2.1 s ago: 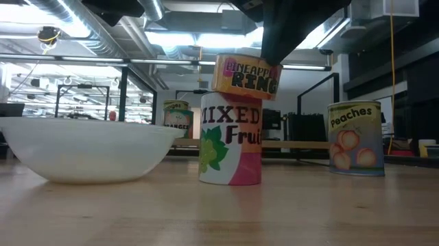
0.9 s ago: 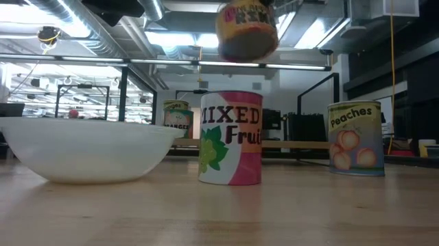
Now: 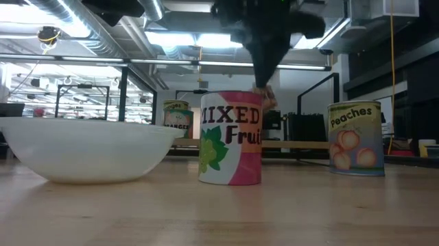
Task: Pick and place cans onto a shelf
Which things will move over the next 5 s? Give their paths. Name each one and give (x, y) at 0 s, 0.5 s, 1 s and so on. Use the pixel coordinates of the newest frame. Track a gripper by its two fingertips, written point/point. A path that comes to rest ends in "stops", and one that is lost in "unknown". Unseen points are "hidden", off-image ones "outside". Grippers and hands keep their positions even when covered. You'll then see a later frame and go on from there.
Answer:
pineapple rings can: (257, 101) (252, 124) (252, 128) (251, 130) (251, 131) (253, 133) (253, 133) (253, 133) (253, 133) (256, 132) (262, 131)
robot's right gripper: (259, 85)/(259, 85) (253, 113)/(253, 113) (252, 115)/(252, 115) (253, 116)/(252, 116) (255, 116)/(250, 115) (271, 117)/(267, 117) (267, 119)/(267, 119) (259, 116)/(262, 119) (259, 117)/(263, 119) (256, 122)/(260, 124) (263, 131)/(266, 132)

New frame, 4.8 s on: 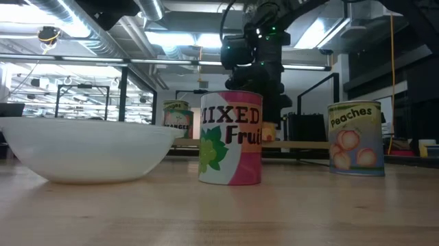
pineapple rings can: (260, 132) (265, 131) hidden hidden hidden hidden (250, 133) stops
robot's right gripper: (262, 131)/(266, 132) (263, 132)/(263, 132) (249, 131)/(249, 131) (243, 131)/(242, 130) (239, 130)/(235, 129) (239, 129)/(234, 128) (247, 114)/(243, 114) (250, 115)/(250, 116) (253, 121)/(254, 121) (253, 121)/(254, 122) (257, 132)/(258, 132)

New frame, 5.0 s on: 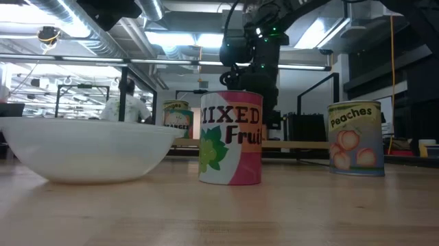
mixed fruit can: (230, 138) (230, 138) (230, 138) (230, 138) (230, 138) (230, 138) (230, 138) (230, 138) (233, 128) (237, 116) (242, 29)
robot's left gripper: (137, 16)/(131, 7) (137, 16)/(131, 7) (137, 16)/(131, 7) outside (122, 3)/outside (102, 52)/(95, 47) stops
robot's right gripper: (257, 132)/(258, 132) (253, 133)/(254, 133) (252, 133)/(253, 133) (245, 106)/(246, 107) (238, 71)/(236, 74) (251, 35)/(244, 44) (250, 66)/(240, 71) (246, 92)/(237, 95) (245, 107)/(239, 108) (244, 90)/(244, 90) outside

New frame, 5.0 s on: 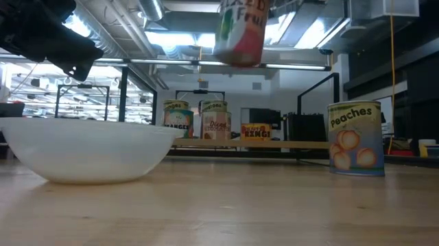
mixed fruit can: (242, 29) (254, 66) (253, 109) (252, 123) stops
robot's right gripper: outside (266, 43)/(265, 43) (263, 91)/(262, 91) (261, 108)/(260, 108) (258, 107)/(257, 107) (259, 107)/(256, 107) (254, 98)/(251, 97) (256, 45)/(253, 48) (323, 54)/(322, 60) (364, 107)/(361, 109) (350, 110)/(348, 112)

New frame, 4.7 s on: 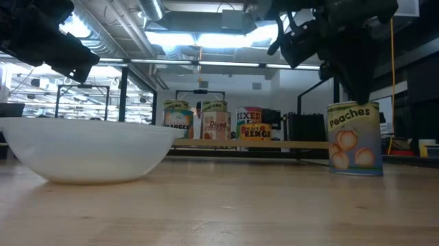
peaches can: (355, 138) (349, 138) (344, 138) (323, 113) (301, 89) (291, 88) (285, 95) (283, 110) (283, 115) (283, 120) (283, 121)
robot's right gripper: (363, 108)/(360, 110) (347, 111)/(345, 112) (345, 112)/(345, 112) (343, 104)/(343, 104) (315, 61)/(315, 61) (308, 55)/(308, 55) (297, 72)/(297, 72) (291, 87)/(291, 87) (290, 101)/(290, 101) stops

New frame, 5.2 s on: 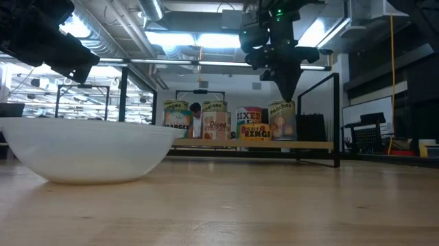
robot's right gripper: (289, 101)/(288, 101) (288, 101)/(287, 101) (289, 101)/(288, 101) (273, 67)/(273, 68) outside (430, 6)/(420, 27) outside outside outside outside outside

